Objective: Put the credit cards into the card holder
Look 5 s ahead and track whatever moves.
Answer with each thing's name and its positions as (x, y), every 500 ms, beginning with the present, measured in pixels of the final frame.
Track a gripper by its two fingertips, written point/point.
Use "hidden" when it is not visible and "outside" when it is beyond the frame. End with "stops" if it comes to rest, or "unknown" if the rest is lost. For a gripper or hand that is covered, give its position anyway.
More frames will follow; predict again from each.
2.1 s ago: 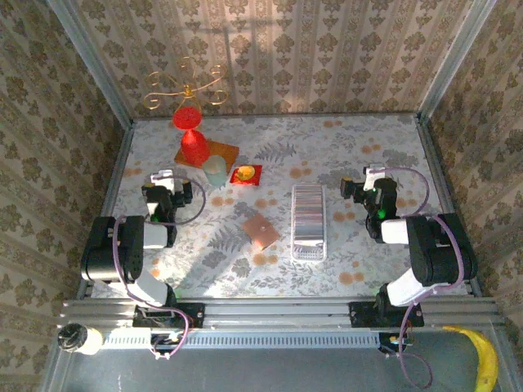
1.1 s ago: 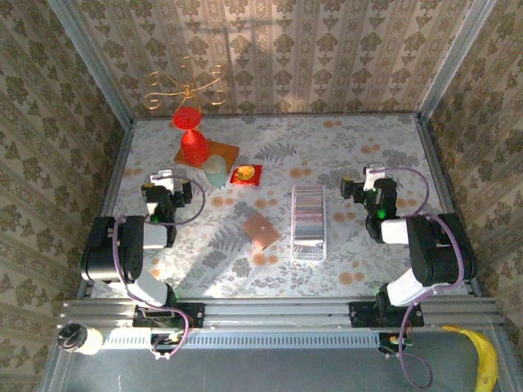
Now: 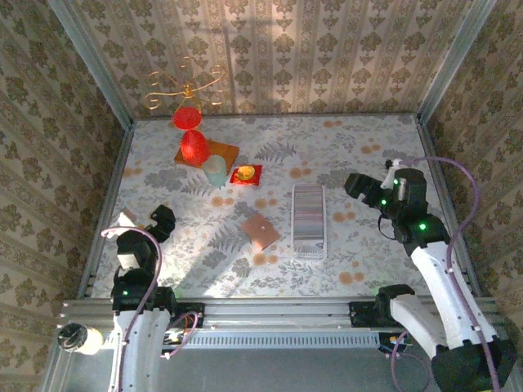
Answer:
tan leather card holder: (261, 232) (261, 232) (261, 232) (263, 230) (264, 230) (264, 229) (263, 225) (254, 218) (259, 225) (258, 227) (252, 228)
robot's left gripper: (142, 225)/(161, 207) (216, 227)/(236, 220) (215, 233)/(229, 225) (229, 238)/(242, 230) (247, 231)/(256, 225) (253, 230)/(260, 225) (261, 224)/(262, 223) (248, 215)/(250, 215) (255, 222)/(256, 222) (254, 222)/(255, 223) (247, 220)/(248, 221)
robot's right gripper: (349, 179)/(373, 188) (279, 217)/(290, 214) (264, 223)/(266, 222) (271, 222)/(271, 222) (271, 222)/(271, 222) (270, 223)/(270, 223) (275, 225)/(276, 225) (267, 211)/(277, 207) (260, 221)/(272, 217) (260, 223)/(272, 219) (272, 229)/(277, 228)

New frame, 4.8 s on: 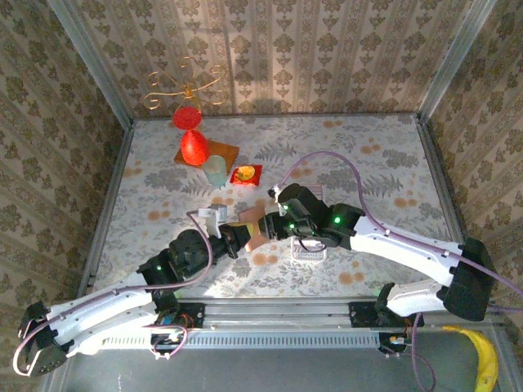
tan leather card holder: (254, 227) (249, 228) (249, 237) (250, 244) (254, 253) (255, 261) stops
robot's left gripper: (250, 223)/(251, 223) (244, 222)/(245, 222) (243, 236)/(244, 236) (245, 240)/(246, 240) (249, 246)/(250, 246) (234, 255)/(249, 252) (231, 248)/(246, 245) (228, 249)/(236, 247) (229, 255)/(229, 255) stops
robot's right gripper: (262, 225)/(271, 222) (275, 232)/(286, 229) (265, 242)/(277, 238) (265, 243)/(273, 241) (271, 253)/(271, 253) (271, 264)/(271, 264) (268, 262)/(268, 262) (275, 259)/(275, 259) (281, 260)/(284, 260) (278, 258)/(289, 256) (251, 265)/(251, 264)

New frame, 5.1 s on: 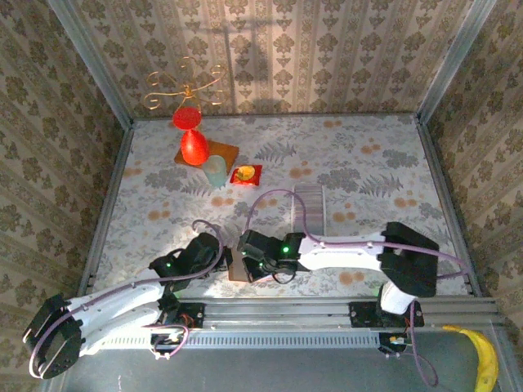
robot's right gripper: (251, 269)/(251, 269) (247, 274)/(247, 274) (247, 274)/(247, 274) (251, 264)/(254, 263) (282, 226)/(300, 207) (315, 247)/(316, 220) (312, 248)/(310, 223) (306, 244)/(304, 230) (306, 240)/(305, 234) (306, 236)/(306, 232) (308, 236)/(308, 236)

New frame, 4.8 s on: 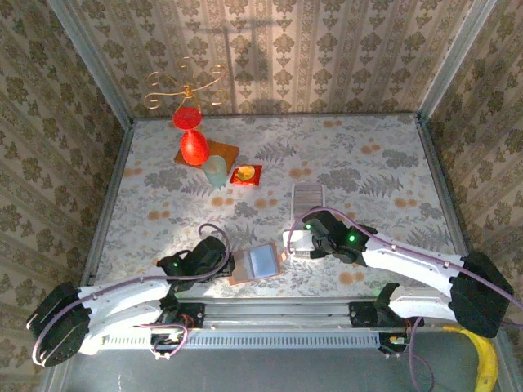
white credit card: hidden (300, 238) (288, 243) (268, 253) (261, 257) (257, 261) (255, 262) (254, 264) stops
robot's right gripper: (306, 235)/(306, 233) (305, 233)/(305, 233) (296, 232)/(296, 232) (269, 248)/(269, 248) (260, 255)/(260, 255) (259, 255)/(259, 255) (258, 257)/(258, 257) (257, 259)/(257, 259) (255, 260)/(255, 260) (254, 261)/(254, 261) (251, 262)/(254, 263)

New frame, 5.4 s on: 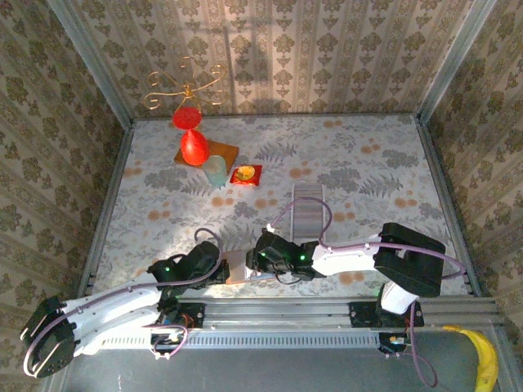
robot's right gripper: (250, 260)/(259, 261) (249, 264)/(257, 264) (247, 265)/(254, 264) (248, 264)/(255, 263) (255, 264)/(255, 264) (251, 267)/(251, 267) (248, 267)/(250, 266) (261, 267)/(270, 266) (264, 267)/(273, 266) (263, 270)/(273, 269) (259, 271)/(269, 269)

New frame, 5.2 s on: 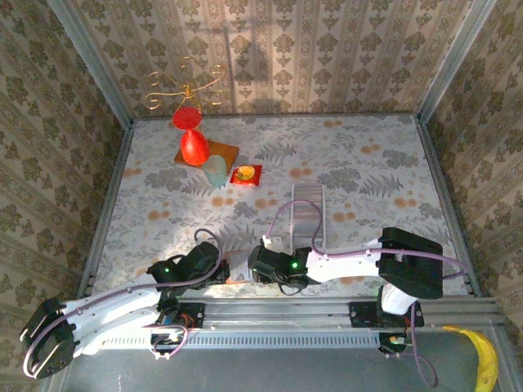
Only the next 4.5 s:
robot's left gripper: (228, 269)/(228, 269) (228, 269)/(228, 269) (228, 269)/(228, 269) (227, 269)/(227, 269) (218, 268)/(219, 268) (216, 264)/(218, 264) (217, 263)/(221, 263) (219, 262)/(224, 262) stops
robot's right gripper: (259, 270)/(269, 269) (260, 269)/(271, 268) (253, 268)/(263, 267) (239, 268)/(250, 268) (235, 270)/(246, 270) (236, 268)/(247, 266) (277, 232)/(284, 218) (310, 234)/(312, 213) (309, 242)/(306, 221) (305, 242)/(302, 227)

